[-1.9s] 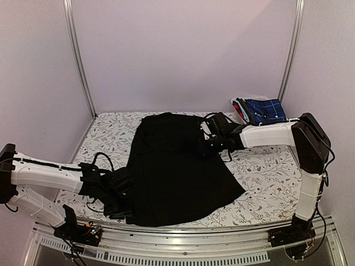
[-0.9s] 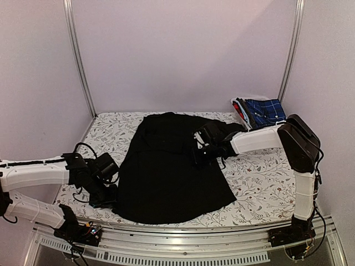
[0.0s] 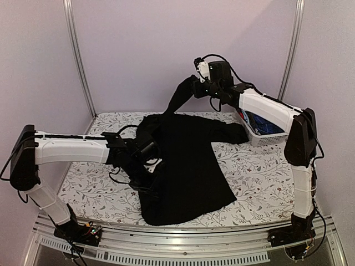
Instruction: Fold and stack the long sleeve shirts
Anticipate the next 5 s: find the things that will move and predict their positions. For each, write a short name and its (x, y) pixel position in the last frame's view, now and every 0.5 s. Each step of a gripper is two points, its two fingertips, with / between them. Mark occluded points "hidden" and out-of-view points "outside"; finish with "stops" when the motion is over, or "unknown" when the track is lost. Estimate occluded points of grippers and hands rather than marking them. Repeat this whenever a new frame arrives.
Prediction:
robot's left gripper: (159, 196)/(159, 196) (167, 205)/(167, 205) (163, 198)/(171, 199) (149, 137)/(154, 135) (146, 128)/(150, 126) (139, 120)/(145, 118) (141, 123)/(143, 122) (135, 121)/(135, 121) (132, 121)/(132, 121) (124, 125)/(133, 118) (135, 125)/(143, 120)
robot's right gripper: (195, 84)/(195, 84) (198, 86)/(198, 86) (195, 98)/(195, 98) (192, 108)/(192, 108) (193, 138)/(193, 138) (191, 136)/(192, 136) (190, 136)/(190, 136) (195, 137)/(195, 137) (209, 145)/(209, 145) (206, 146)/(218, 146) (199, 164)/(208, 161)

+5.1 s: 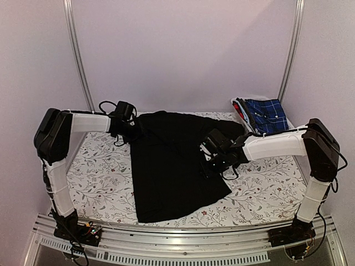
black long sleeve shirt: (176, 165) (176, 166) (176, 170) (176, 175) stops
robot's left gripper: (139, 139)/(147, 135) (152, 175)/(160, 173) (144, 187)/(153, 185) (147, 157)/(155, 154) (148, 148)/(157, 146) (150, 137)/(158, 134) (153, 126)/(161, 123) (149, 129)/(158, 127) (148, 132)/(155, 131) (151, 131)/(151, 131) (146, 126)/(146, 126)
robot's right gripper: (200, 173)/(209, 169) (207, 189)/(216, 186) (216, 202)/(227, 198) (223, 188)/(234, 182) (220, 188)/(226, 184) (220, 180)/(220, 179) (212, 173)/(212, 172) (210, 173)/(210, 173) (210, 173)/(210, 173) (210, 172)/(210, 172) (204, 161)/(204, 161)

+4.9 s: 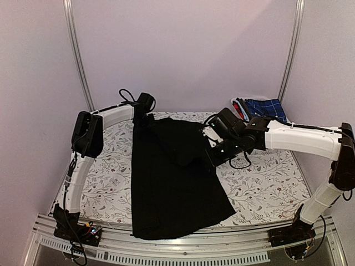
robot's left gripper: (147, 128)/(147, 128) (142, 121)/(142, 121) (141, 125)/(148, 122) (135, 120)/(142, 117) (136, 132)/(141, 130) (136, 133)/(140, 131) (136, 134)/(140, 132) (137, 136)/(141, 134) (141, 128)/(143, 128) (142, 128)/(144, 127) (142, 119)/(149, 116)
robot's right gripper: (205, 162)/(205, 162) (197, 159)/(197, 159) (176, 169)/(176, 169) (160, 166)/(160, 166) (151, 181)/(151, 181) (147, 188)/(147, 188) (143, 195)/(143, 195) (145, 192)/(156, 192) (173, 152)/(181, 153) (167, 147)/(174, 147) (189, 159)/(197, 159)

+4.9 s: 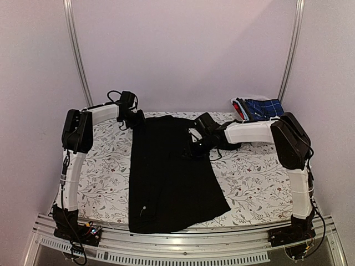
black long sleeve shirt: (175, 173) (175, 173) (174, 172) (170, 171) (164, 171) stops
robot's left gripper: (140, 125)/(147, 122) (151, 140)/(159, 137) (147, 177)/(155, 174) (136, 175)/(144, 172) (128, 168)/(137, 166) (138, 161)/(147, 159) (140, 160)/(148, 158) (146, 159)/(155, 157) (151, 159)/(159, 157) stops
robot's right gripper: (181, 157)/(188, 157) (200, 166)/(208, 165) (199, 192)/(207, 190) (190, 213)/(199, 211) (182, 185)/(193, 184) (220, 127)/(232, 132) (225, 128)/(239, 130) (225, 135)/(236, 135) (229, 143)/(234, 143) (238, 149)/(247, 151) (246, 148)/(255, 151)

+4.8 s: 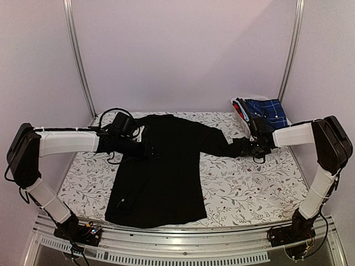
robot's right gripper: (242, 150)/(251, 153) (246, 148)/(253, 151) (246, 148)/(247, 148) (245, 149)/(250, 151) (245, 150)/(252, 152) (245, 151)/(245, 151) (250, 153)/(256, 156) (245, 144)/(251, 148) (237, 146)/(245, 150) (237, 148)/(238, 149) (224, 142)/(224, 142)

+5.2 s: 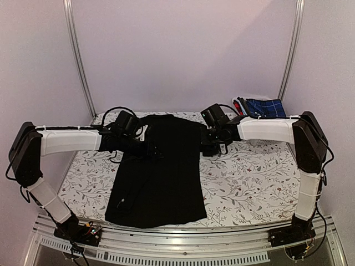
robot's left gripper: (155, 157)/(164, 155) (156, 156)/(164, 153) (156, 156)/(164, 154) (156, 156)/(164, 154) (156, 156)/(165, 153) (163, 147)/(171, 143) (151, 154)/(158, 148) (144, 162)/(152, 152) (152, 165)/(161, 157) (156, 161)/(166, 159) (158, 166)/(167, 166)
robot's right gripper: (205, 138)/(207, 138) (202, 144)/(213, 144) (218, 141)/(227, 142) (218, 151)/(227, 151) (221, 151)/(221, 151) (213, 133)/(213, 133) (175, 146)/(175, 146) (169, 168)/(177, 165) (184, 155)/(193, 152) (187, 164)/(196, 162) (199, 160)/(208, 159)

